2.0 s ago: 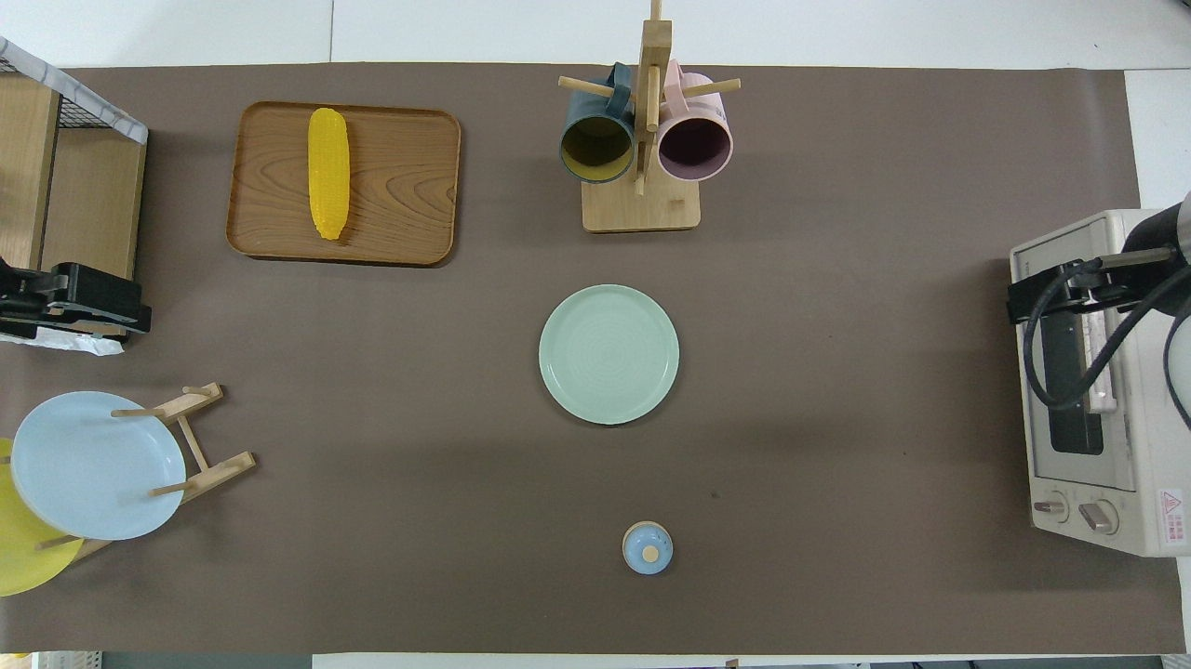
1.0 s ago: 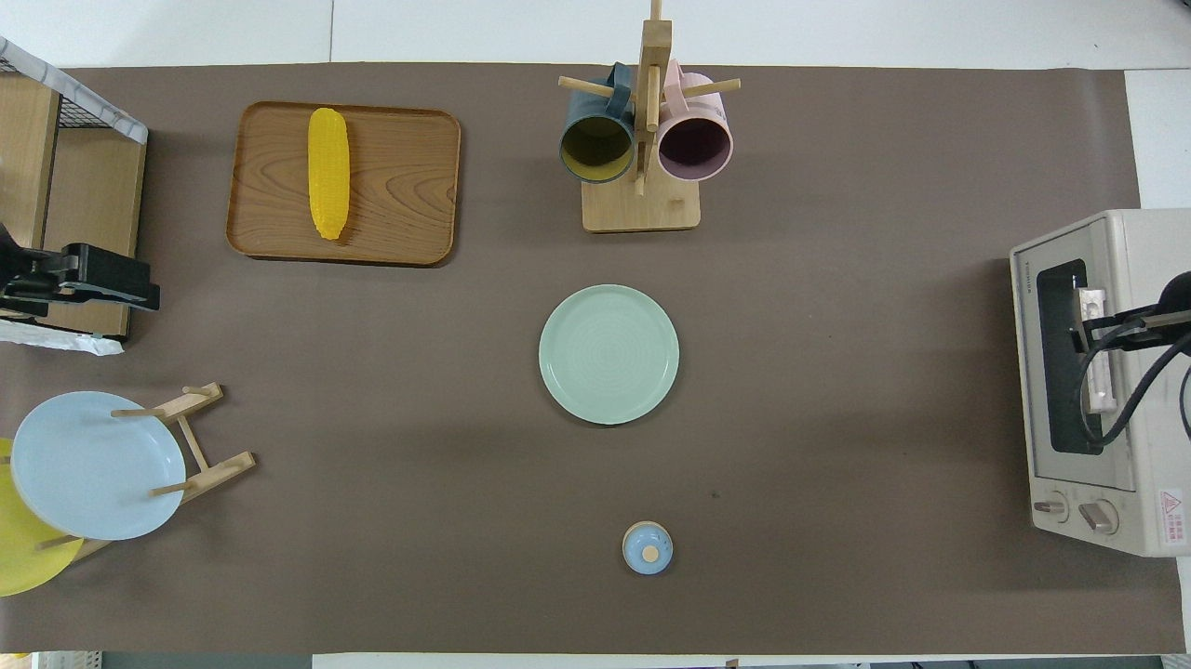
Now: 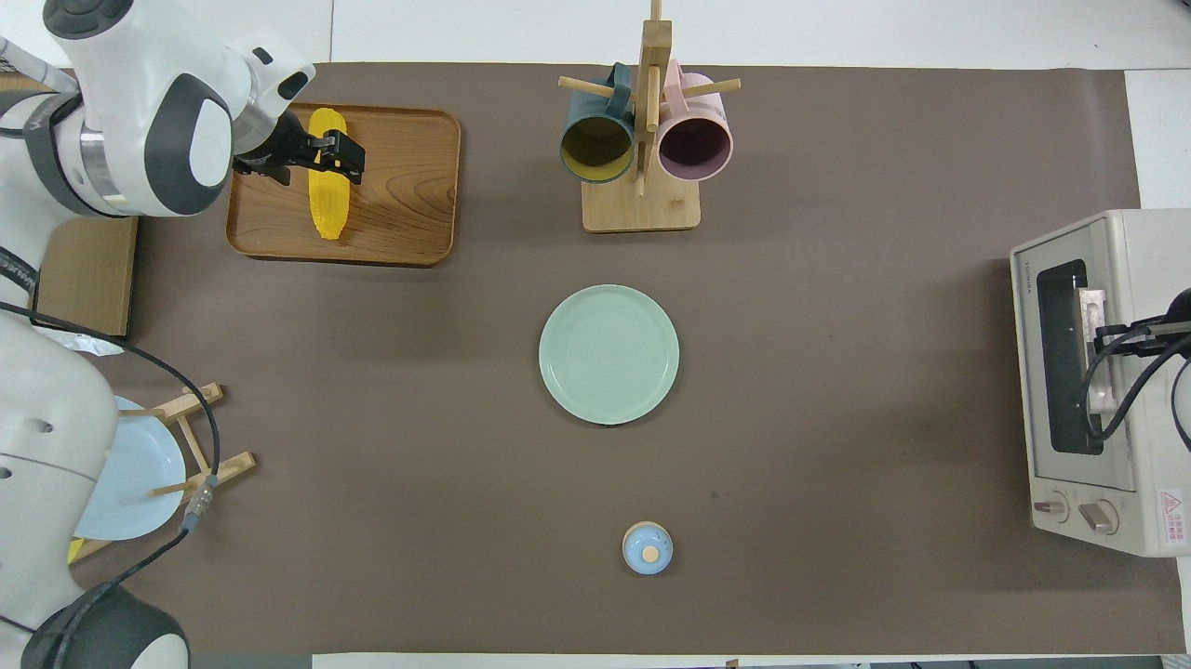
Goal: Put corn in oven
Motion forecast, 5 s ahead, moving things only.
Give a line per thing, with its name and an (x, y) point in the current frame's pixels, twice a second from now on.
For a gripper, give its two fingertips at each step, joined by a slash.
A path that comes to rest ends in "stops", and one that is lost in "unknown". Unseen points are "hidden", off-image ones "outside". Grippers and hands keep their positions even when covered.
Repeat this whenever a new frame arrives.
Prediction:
yellow corn cob: (329, 173) (329, 173) (332, 173) (362, 200) (470, 288) (588, 363) (602, 363) (605, 359) (605, 359) hidden hidden
toaster oven door with glass window: (1072, 357) (1066, 357) (1021, 357) (995, 359) (969, 363) stops
robot's left gripper: (355, 159)/(292, 158) (357, 153)/(295, 149) (349, 152)/(313, 149) (358, 159)/(318, 160) (510, 281)/(468, 283) (613, 327)/(573, 329) (620, 335)/(575, 338) (524, 280)/(453, 293) (292, 231)/(208, 240) (167, 271)/(66, 276) (165, 288)/(67, 306)
robot's right gripper: (1108, 346)/(1107, 346) (1103, 347)/(1102, 347) (1000, 337)/(999, 337) (925, 328)/(924, 328) (892, 333)/(892, 333) (868, 318)/(868, 318) (809, 294)/(808, 294) (781, 278)/(742, 279) (593, 309)/(521, 305) (574, 331)/(520, 328) (564, 349)/(529, 347)

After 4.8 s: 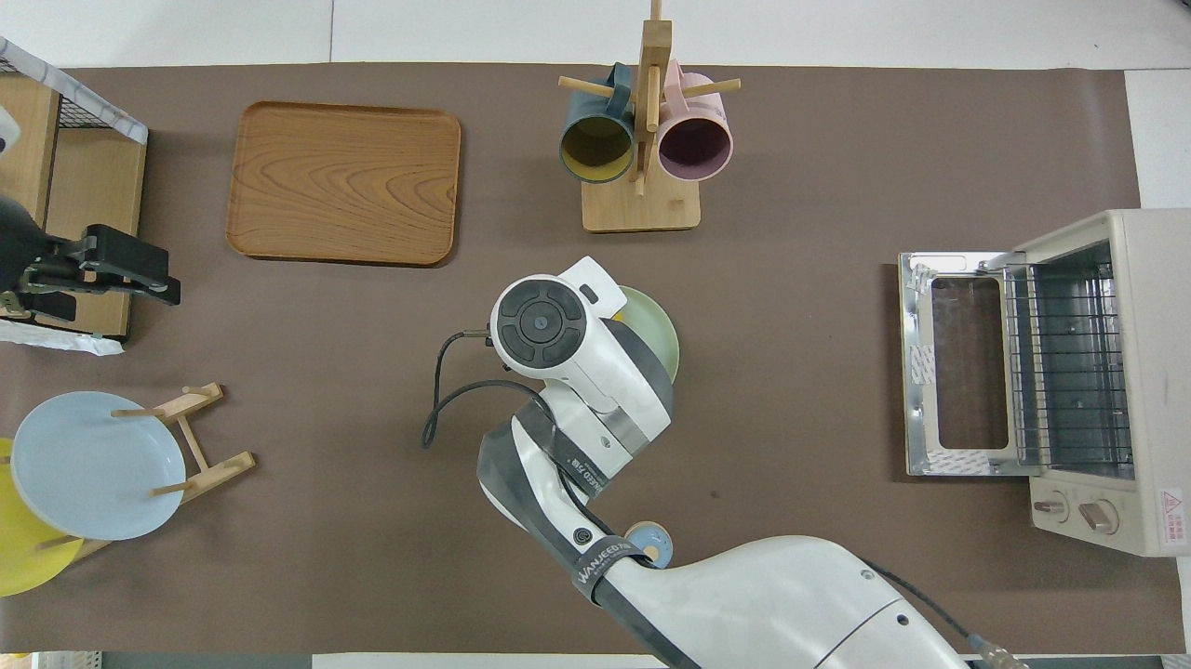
yellow corn cob: hidden (616, 359) (634, 348) (781, 313) (1005, 322) hidden hidden hidden hidden (1098, 362) (1098, 362)
pale green plate: (608, 353) (614, 353) (630, 345) (771, 308) (995, 315) hidden hidden hidden hidden (1085, 347) (1085, 347)
robot's left gripper: (168, 289)/(70, 306) (163, 288)/(66, 306) (159, 289)/(58, 306) (142, 294)/(36, 309) (136, 298)/(30, 307) (139, 296)/(33, 305) (147, 300)/(43, 308) (145, 297)/(41, 299) stops
robot's right gripper: (567, 344)/(532, 342) (562, 355)/(540, 354) (580, 343)/(577, 343) (689, 298)/(687, 298) (901, 312)/(899, 312) (990, 333)/(988, 333) (996, 351)/(994, 351) (1008, 350)/(973, 355) (942, 324)/(926, 327) (884, 340)/(884, 340) (880, 351)/(879, 351)

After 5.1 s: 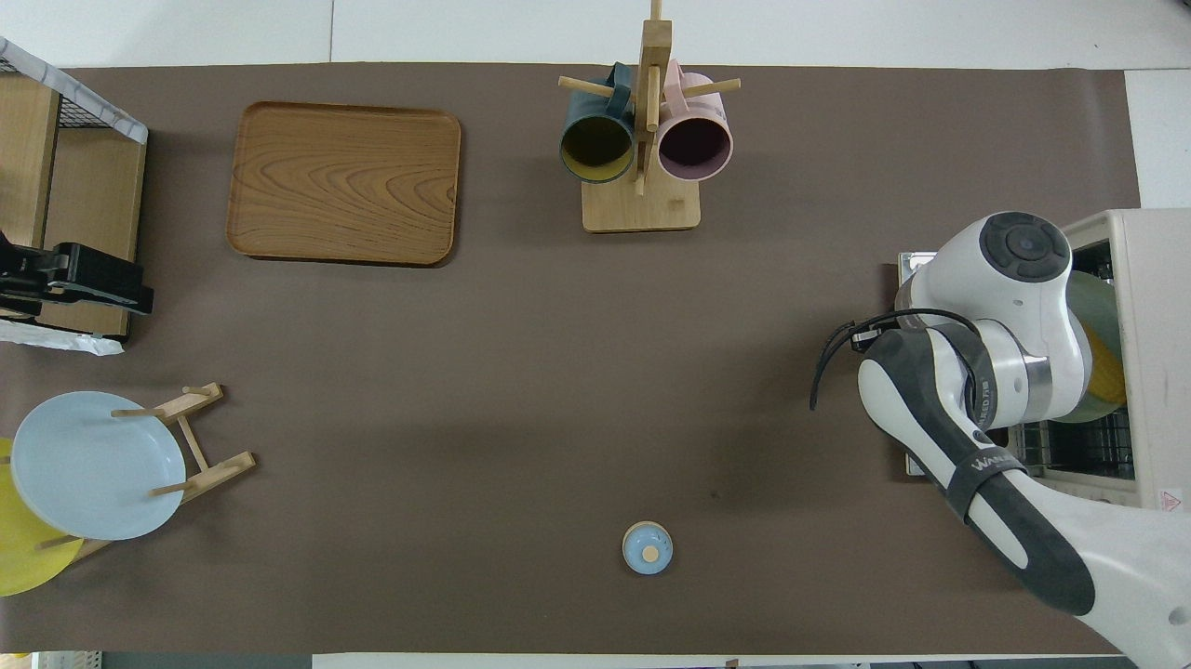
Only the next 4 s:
toaster oven door with glass window: (966, 364) (975, 362) (1025, 357) (1060, 357) (1072, 357) stops
robot's right gripper: (883, 352)/(882, 352) (912, 352)/(911, 352) (1010, 343)/(1009, 343) (1099, 340)/(1093, 342) (1166, 315)/(1119, 324) (1177, 294)/(1086, 311) (1166, 292)/(1073, 312) (1160, 291)/(1060, 306) (1172, 295)/(1071, 309)

